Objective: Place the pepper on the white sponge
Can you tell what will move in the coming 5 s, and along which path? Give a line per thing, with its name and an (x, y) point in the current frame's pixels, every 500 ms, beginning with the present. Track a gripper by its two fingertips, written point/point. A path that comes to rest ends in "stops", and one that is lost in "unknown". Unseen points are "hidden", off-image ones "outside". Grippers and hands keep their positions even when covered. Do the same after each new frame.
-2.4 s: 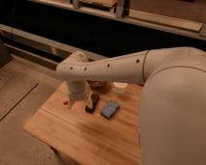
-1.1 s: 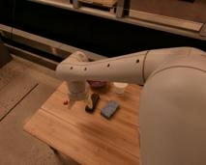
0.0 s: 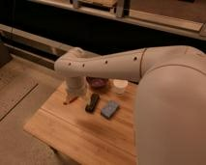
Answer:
robot's right gripper: (70, 104)/(90, 104) (72, 90)/(90, 95) (73, 85)/(90, 89) (67, 84)/(85, 84) (72, 88)/(89, 90) (67, 88)/(85, 89) (65, 91)/(82, 91) (68, 93)/(84, 94) (69, 95)/(85, 96) (74, 95)/(79, 95) (77, 92)/(78, 92)

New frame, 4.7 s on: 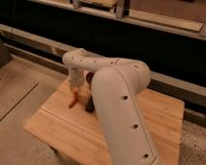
red chili pepper: (74, 100) (76, 95) (79, 94) (85, 100) (94, 107) (102, 109) (111, 109) (109, 106) (107, 106) (107, 108) (107, 108)
robot's right gripper: (76, 95)/(78, 95) (78, 89)/(79, 89) (82, 87)/(83, 87) (87, 95)/(89, 95) (100, 102)/(101, 102) (107, 104)/(108, 104) (114, 104)/(116, 105) (113, 101)/(114, 101) (110, 101)/(112, 102) (111, 104)/(112, 104) (112, 104)/(113, 105)

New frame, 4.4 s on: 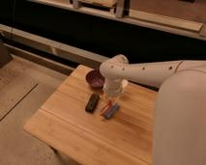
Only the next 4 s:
robot's right gripper: (111, 103)/(112, 104) (112, 104)/(113, 105) (112, 105)/(113, 105) (109, 104)/(115, 106) (103, 101)/(121, 108) (103, 101)/(122, 108) (103, 101)/(122, 108) (99, 97)/(120, 103) (95, 96)/(116, 101)

